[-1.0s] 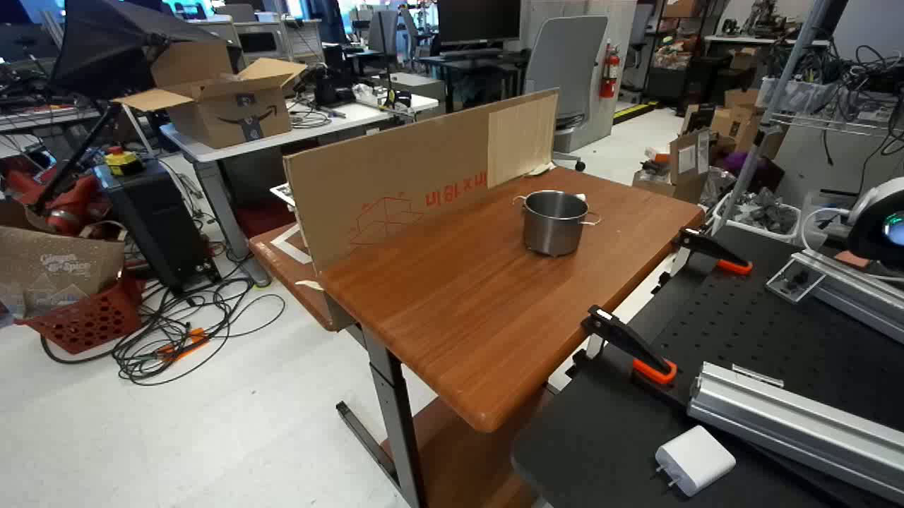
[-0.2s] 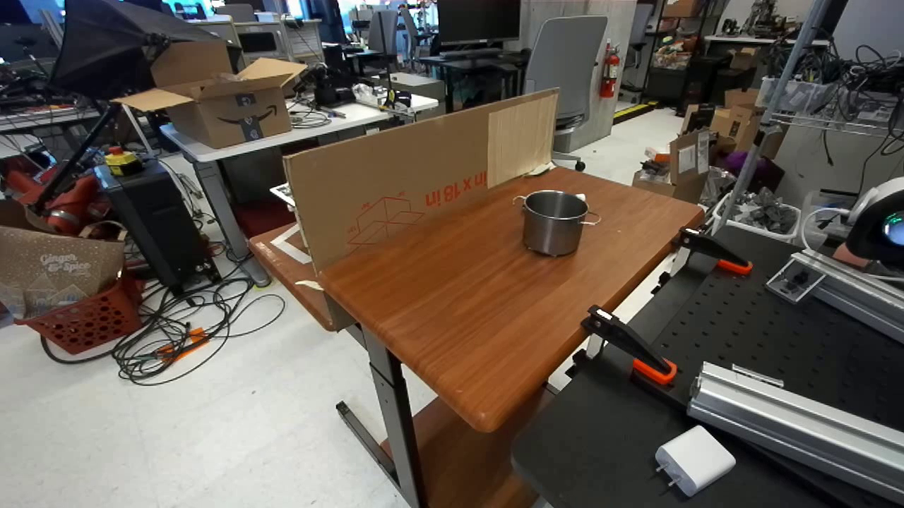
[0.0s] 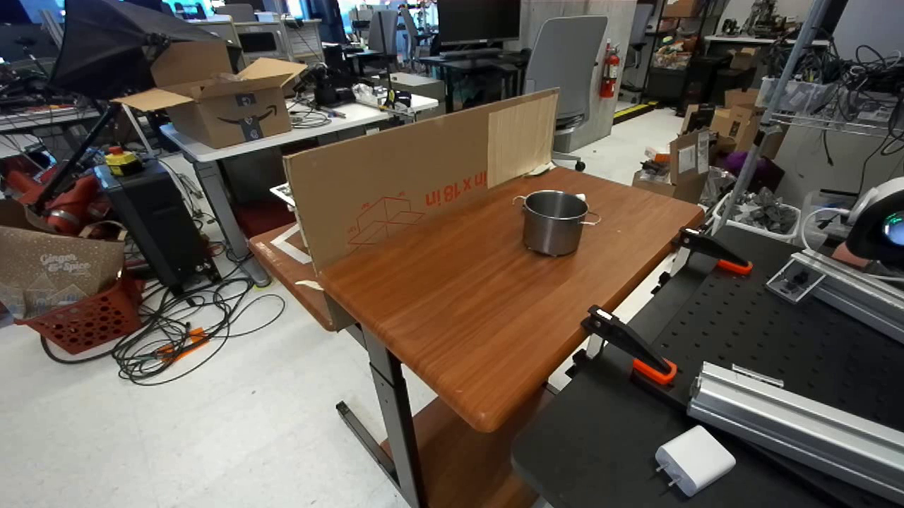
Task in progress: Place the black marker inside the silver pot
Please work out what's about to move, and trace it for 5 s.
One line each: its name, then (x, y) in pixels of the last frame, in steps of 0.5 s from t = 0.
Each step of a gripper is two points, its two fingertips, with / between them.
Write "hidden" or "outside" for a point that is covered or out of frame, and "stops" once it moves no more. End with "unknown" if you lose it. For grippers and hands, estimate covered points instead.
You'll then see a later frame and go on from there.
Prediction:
black and white marker: (555, 196) (555, 196) (555, 196) (555, 196) (555, 196) (555, 196) (555, 196) (555, 196) (552, 195) (549, 192) (547, 172)
gripper: outside outside (613, 31)/(620, 48) (585, 104)/(601, 122) (566, 147)/(592, 165) (556, 182)/(586, 197) (546, 189)/(574, 206) (542, 196)/(565, 211) (544, 202)/(552, 208) (544, 201)/(549, 205) (542, 176)/(546, 180)

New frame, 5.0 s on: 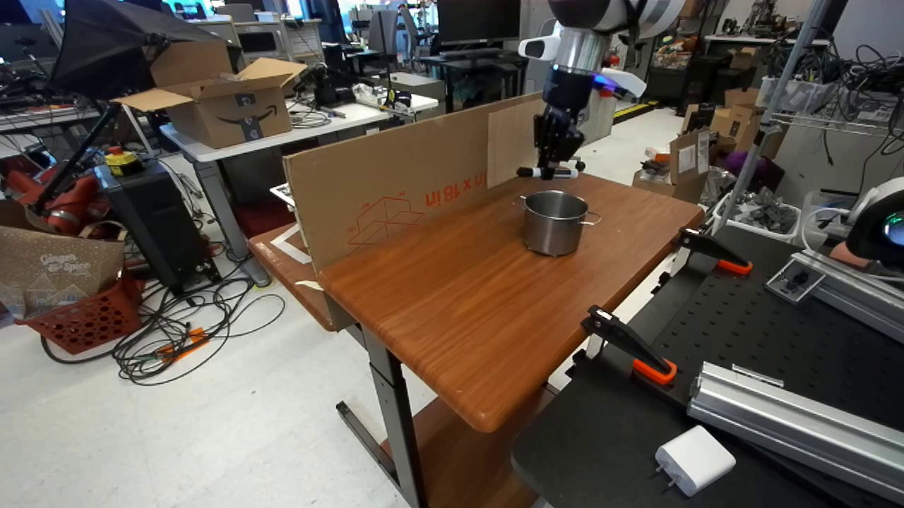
black and white marker: (547, 172) (537, 150) (541, 143) (553, 158) (550, 169) (547, 172) (543, 180) (540, 190) (545, 206) (548, 213) (549, 215)
gripper: (542, 176)/(546, 180) (529, 151)/(534, 155) (534, 145)/(540, 149) (548, 165)/(556, 169) (544, 176)/(553, 180) (541, 177)/(549, 181) (535, 184)/(543, 188) (533, 195)/(540, 200) (529, 196)/(538, 201) (522, 189)/(548, 205) (522, 184)/(553, 204)

